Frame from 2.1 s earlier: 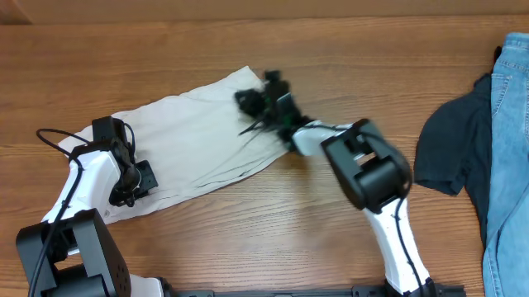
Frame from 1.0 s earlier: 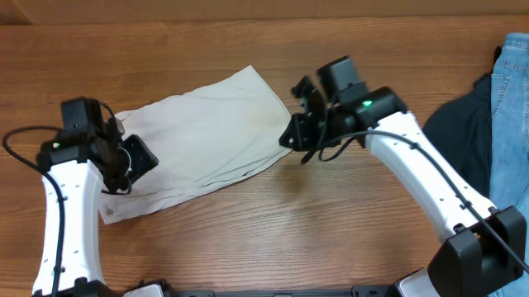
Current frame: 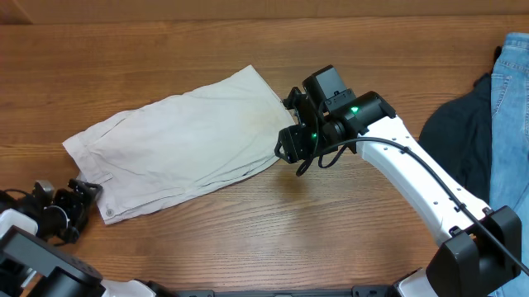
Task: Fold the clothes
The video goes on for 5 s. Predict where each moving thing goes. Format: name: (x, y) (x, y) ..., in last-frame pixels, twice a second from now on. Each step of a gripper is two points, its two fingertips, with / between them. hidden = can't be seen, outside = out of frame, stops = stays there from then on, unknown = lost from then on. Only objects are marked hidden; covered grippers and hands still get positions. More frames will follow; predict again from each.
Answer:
beige shorts: (183, 146) (185, 143) (187, 143) (188, 144) (188, 144) (188, 144) (197, 141) (200, 140) (199, 141) (174, 160) (186, 157)
robot's left gripper: (89, 219)/(102, 188) (113, 189)/(118, 179) (119, 187)/(119, 186) (110, 204)/(121, 177) (103, 205)/(115, 183) (117, 190)/(121, 176) (127, 186)/(127, 185) (132, 183)/(134, 170) (135, 182)/(135, 181) (85, 181)/(86, 180) (118, 115)/(119, 115)
robot's right gripper: (277, 154)/(296, 150) (277, 154)/(295, 150) (279, 155)/(294, 151) (248, 160)/(252, 159) (231, 156)/(233, 155) (230, 154)/(231, 153) (230, 154)/(232, 153) (230, 155)/(232, 154) (232, 156)/(234, 156) (268, 142)/(270, 142) (296, 137)/(298, 137)

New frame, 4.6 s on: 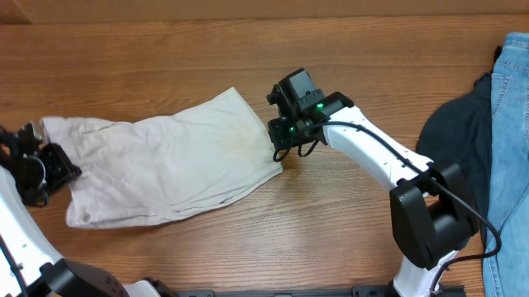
beige shorts: (169, 163) (190, 155) (212, 146) (229, 139) (229, 139) (229, 138) (229, 138) (230, 140) (231, 141) (231, 140) (190, 128)
robot's left gripper: (78, 173)/(79, 172) (136, 109)/(137, 109) (214, 115)/(215, 115) (243, 133)/(255, 130) (235, 115)/(255, 104) (190, 108)/(196, 108) (191, 126)/(207, 127) (153, 131)/(178, 122) (163, 150)/(191, 147) (181, 171)/(199, 158) (156, 151)/(156, 150)
robot's right gripper: (273, 140)/(275, 140) (301, 138)/(303, 138) (315, 126)/(317, 126) (319, 136)/(321, 136) (320, 139)/(323, 139) (249, 132)/(249, 132) (251, 169)/(251, 169) (286, 164)/(286, 164) (290, 152)/(291, 152) (290, 152)/(290, 152) (292, 156)/(292, 156)

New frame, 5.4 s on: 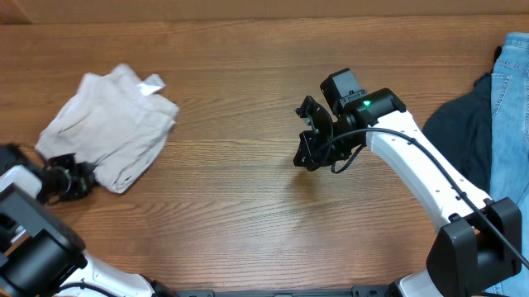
beige shorts: (112, 128) (87, 127) (89, 115) (88, 119) (86, 123) stops
robot's left gripper: (99, 169)/(99, 168) (93, 172)/(92, 171) (101, 159)/(100, 158) (94, 171)/(87, 161) (124, 196)/(105, 162) (82, 161)/(130, 143) (87, 189)/(149, 188) stops
robot's right gripper: (296, 164)/(296, 164) (299, 172)/(300, 172) (299, 172)/(300, 172) (300, 173)/(300, 173) (300, 174)/(301, 174) (297, 95)/(309, 94) (376, 140)/(431, 128) (375, 157)/(429, 147) (417, 135)/(475, 132) (360, 183)/(398, 178) (356, 191)/(394, 186)

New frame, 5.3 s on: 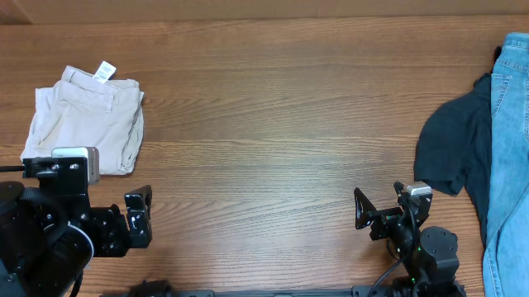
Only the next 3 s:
robot's left gripper: (86, 190)/(149, 187) (83, 153)/(147, 155) (152, 186)/(196, 195) (165, 186)/(205, 196) stops

